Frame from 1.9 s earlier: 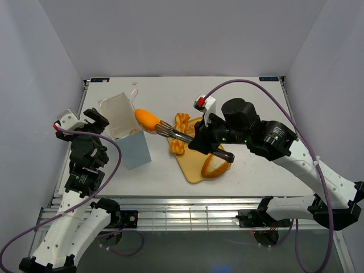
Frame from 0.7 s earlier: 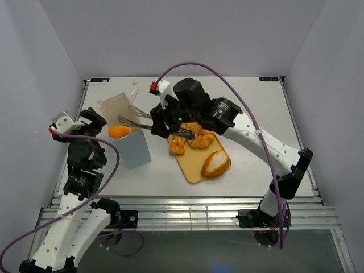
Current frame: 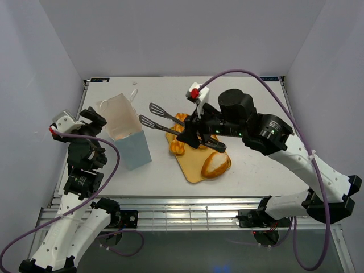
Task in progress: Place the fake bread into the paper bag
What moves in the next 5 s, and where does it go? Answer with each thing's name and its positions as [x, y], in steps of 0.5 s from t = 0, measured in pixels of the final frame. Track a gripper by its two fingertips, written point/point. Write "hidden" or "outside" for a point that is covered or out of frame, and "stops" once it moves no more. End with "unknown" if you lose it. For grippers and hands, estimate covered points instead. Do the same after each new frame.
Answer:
metal tongs: [182, 130] [196, 154] [199, 161] [204, 157] [207, 136] [206, 123] [204, 124] stops
robot's right gripper: [176, 138]/[183, 127] [192, 160]/[201, 151] [196, 167]/[205, 159] [199, 162]/[208, 157] [203, 139]/[212, 137] [200, 126]/[209, 124] [198, 126]/[206, 125] [197, 127]/[205, 126] [197, 124]/[204, 124] stops

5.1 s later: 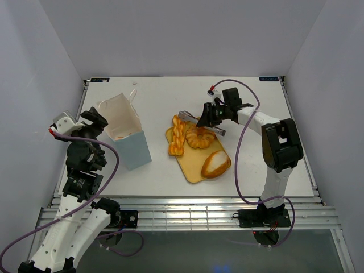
braided bread: [177, 135] [177, 133] [177, 124] [172, 121] [145, 122] [125, 113] [117, 105] [114, 100] [118, 112] [123, 121] [127, 127]
metal tongs: [201, 123] [203, 119] [207, 112] [207, 110] [183, 108] [162, 99] [150, 92] [146, 89] [147, 99] [149, 108] [148, 106]
robot's left gripper: [75, 119]/[93, 106] [74, 119]/[93, 106] [68, 123]/[85, 109] [62, 130]/[79, 113] [61, 131]/[77, 114] [61, 131]/[77, 114] [61, 131]/[77, 114] [62, 130]/[78, 114] [63, 130]/[79, 114] stops
robot's right gripper: [197, 126]/[201, 125] [198, 124]/[201, 123] [202, 113]/[205, 111] [202, 113]/[205, 110] [180, 113]/[183, 109] [156, 103]/[158, 99] [145, 96]/[148, 93] [140, 90]/[144, 86] [143, 104]/[146, 101] [144, 113]/[149, 108] [143, 113]/[149, 106]

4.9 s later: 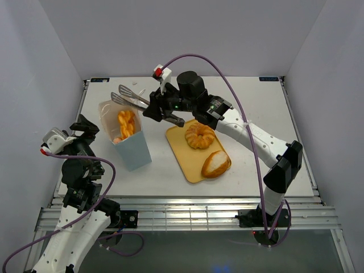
metal tongs: [147, 107] [154, 98] [200, 119] [234, 138] [241, 145] [240, 147] [239, 146] [236, 146] [235, 145] stops
robot's left gripper: [64, 129]/[81, 113] [65, 129]/[81, 113] [68, 128]/[85, 113] [72, 125]/[89, 111] [74, 124]/[92, 111] stops
robot's right gripper: [143, 114]/[149, 106] [149, 104]/[156, 96] [189, 118]/[198, 112] [230, 137]/[241, 136] [235, 145]/[245, 146] [235, 146]/[245, 148] [233, 147]/[245, 150] [230, 146]/[245, 147] [228, 145]/[245, 145] stops

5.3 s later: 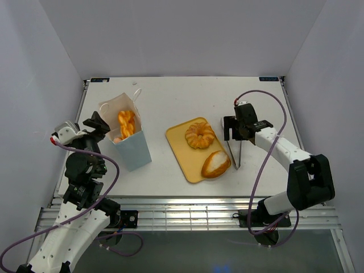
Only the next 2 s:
robot's left gripper: [77, 122]/[96, 110] [80, 118]/[101, 108] [85, 132]/[106, 122] [88, 138]/[109, 130] [89, 139]/[110, 131]
robot's right gripper: [227, 137]/[245, 136] [231, 119]/[251, 119] [234, 123]/[253, 124] [234, 125]/[252, 127] [234, 127]/[252, 129]

